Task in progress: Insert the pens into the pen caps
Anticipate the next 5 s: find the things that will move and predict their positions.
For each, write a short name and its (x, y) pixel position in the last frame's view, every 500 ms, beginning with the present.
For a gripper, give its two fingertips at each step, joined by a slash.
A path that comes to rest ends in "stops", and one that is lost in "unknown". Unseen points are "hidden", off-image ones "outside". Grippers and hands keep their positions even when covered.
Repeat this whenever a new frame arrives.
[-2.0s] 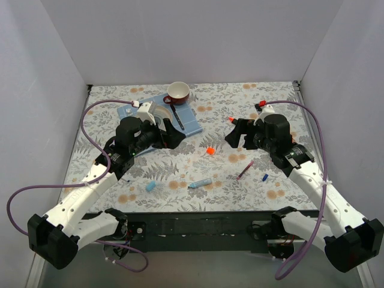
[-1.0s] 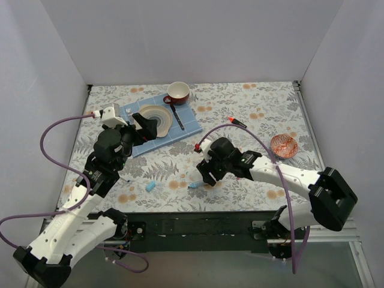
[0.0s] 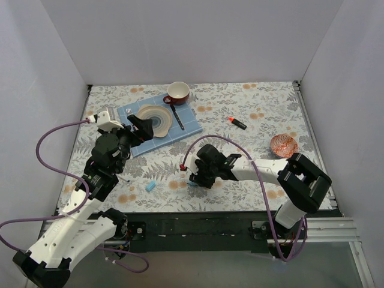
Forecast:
light blue highlighter: (199, 183) (203, 175) (198, 167) hidden hidden (192, 172) (191, 174) (198, 163) (212, 153) (214, 153) (214, 155)
robot's left gripper: (130, 125)/(151, 118) (135, 128)/(155, 121) (162, 164)/(174, 155) (175, 165)/(186, 158) (186, 163)/(187, 162) (193, 166)/(194, 167) (193, 169)/(193, 170) (182, 158)/(190, 155) (141, 177)/(153, 164) (140, 192)/(152, 180) (145, 189)/(156, 178)
robot's right gripper: (199, 185)/(201, 177) (204, 178)/(204, 177) (200, 170)/(201, 169) (191, 165)/(192, 164) (187, 168)/(188, 167) (191, 182)/(194, 174) (189, 186)/(190, 183) (195, 174)/(195, 173) (209, 162)/(209, 161) (210, 164)/(210, 163) (210, 165)/(211, 165)

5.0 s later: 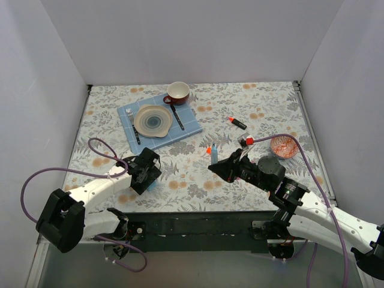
light blue highlighter: (214, 155) (216, 154) (223, 154) (233, 151) (235, 150) (235, 150) (237, 149) (240, 149) (244, 149) (248, 149) (253, 149)
light blue cap: (151, 186) (153, 185) (174, 170) hidden hidden (181, 166) (181, 166) (181, 166) hidden hidden (182, 175)
robot's left gripper: (145, 188)/(156, 176) (148, 188)/(156, 181) (170, 169)/(180, 168) (181, 173)/(188, 180) (174, 165)/(185, 176) (165, 145)/(187, 147) (169, 148)/(187, 141) (177, 151)/(188, 160) (178, 161)/(184, 168) (182, 165)/(184, 169) (183, 172)/(183, 175)
robot's right gripper: (210, 165)/(211, 165) (211, 165)/(212, 164) (217, 163)/(218, 163) (226, 160)/(228, 159) (228, 159)/(229, 158) (229, 159)/(230, 158) (229, 159)/(230, 158) (233, 158)/(234, 157) (237, 158)/(238, 157) (238, 158)/(239, 157) (244, 157)/(245, 157)

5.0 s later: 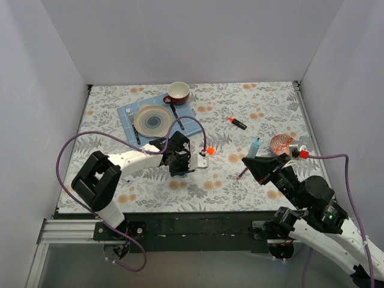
light blue highlighter: (253, 149) (254, 150) (254, 150) (258, 151) (261, 151) (261, 152) (262, 152) stops
light blue cap: (182, 175) (181, 176) (181, 176) (181, 176) (181, 176) (181, 176) (181, 176) (182, 173) (178, 159) (175, 159) (175, 160)
robot's left gripper: (183, 172)/(183, 175) (183, 158)/(183, 175) (172, 131)/(189, 147) (164, 141)/(177, 130) (168, 176)/(181, 165) (173, 179)/(185, 169) (174, 181)/(184, 173) (178, 173)/(182, 170) (172, 156)/(177, 153) (170, 157)/(177, 155) (169, 159)/(178, 156)
robot's right gripper: (244, 157)/(245, 157) (245, 158)/(246, 158) (245, 158)/(246, 158) (248, 158)/(249, 157) (251, 158)/(252, 158) (251, 159)/(252, 159) (253, 159)/(254, 159) stops

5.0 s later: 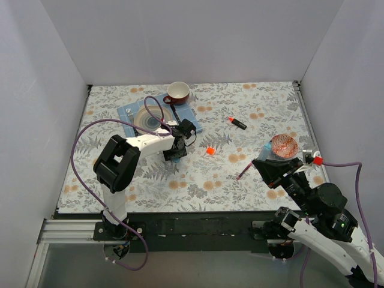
light blue highlighter: (265, 152) (255, 153) (226, 164) (206, 166) (202, 168) (200, 165) (200, 163) (199, 160) (200, 155) (204, 159) (204, 168)
light blue cap: (175, 160) (176, 160) (190, 147) (196, 151) (196, 151) (197, 151) (199, 154) (198, 148) (199, 144) (203, 148) (202, 156)
robot's left gripper: (169, 159)/(178, 157) (173, 158)/(177, 156) (188, 144)/(193, 142) (195, 146)/(198, 145) (195, 146)/(199, 145) (196, 147)/(200, 146) (198, 151)/(202, 150) (197, 150)/(201, 149) (197, 156)/(205, 155) (199, 159)/(209, 162) (201, 153)/(209, 159)
robot's right gripper: (255, 159)/(256, 159) (254, 160)/(255, 159) (220, 174)/(221, 173) (203, 176)/(204, 176) (200, 179)/(201, 178) (197, 176)/(198, 175) (198, 173)/(199, 172) (198, 170)/(199, 170) (197, 163)/(198, 162) (200, 167)/(201, 166) (200, 179)/(201, 178)

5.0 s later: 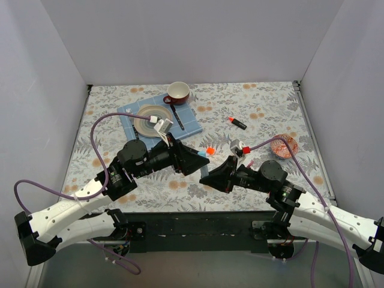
light blue highlighter: (204, 168) (203, 170) (205, 166) (205, 163) (204, 162) (199, 166) (184, 172) (171, 175) (168, 176) stops
light blue cap: (202, 156) (202, 160) (206, 155) (202, 153) (202, 151) (200, 152) (185, 159) (176, 163) (172, 164) stops
robot's left gripper: (201, 153)/(209, 159) (206, 154)/(208, 156) (210, 151)/(212, 152) (207, 151)/(208, 152) (204, 146)/(204, 148) (203, 144)/(205, 144) (186, 153)/(189, 152) (174, 159)/(177, 157) (166, 145)/(185, 139) (159, 140)/(180, 140) (145, 133)/(167, 129)
robot's right gripper: (200, 178)/(201, 177) (200, 182)/(200, 181) (200, 177)/(200, 176) (202, 174)/(202, 172) (202, 171)/(202, 169) (213, 169)/(217, 159) (219, 173)/(225, 162) (221, 170)/(230, 162) (234, 164)/(245, 166) (260, 169)/(267, 173) (262, 169)/(265, 170)

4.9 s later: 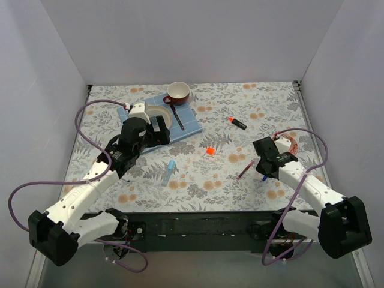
thin white pen: (121, 177) (121, 177) (121, 177) (121, 177) (122, 178) (147, 155) (182, 160) (185, 161) (187, 163) stops
robot's left gripper: (147, 133)/(169, 131) (130, 154)/(147, 142) (119, 174)/(126, 161) (123, 182)/(126, 175) (125, 180)/(125, 179) (148, 158)/(150, 157) (183, 165)/(184, 164) (188, 169)/(188, 169) stops
robot's right gripper: (263, 170)/(267, 171) (255, 160)/(259, 161) (251, 157)/(254, 158) (250, 157)/(253, 158) (249, 158)/(253, 159) (231, 147)/(241, 149) (199, 152)/(206, 151) (185, 155)/(189, 155) (189, 150)/(197, 150) (190, 148)/(196, 147) (184, 157)/(185, 157)

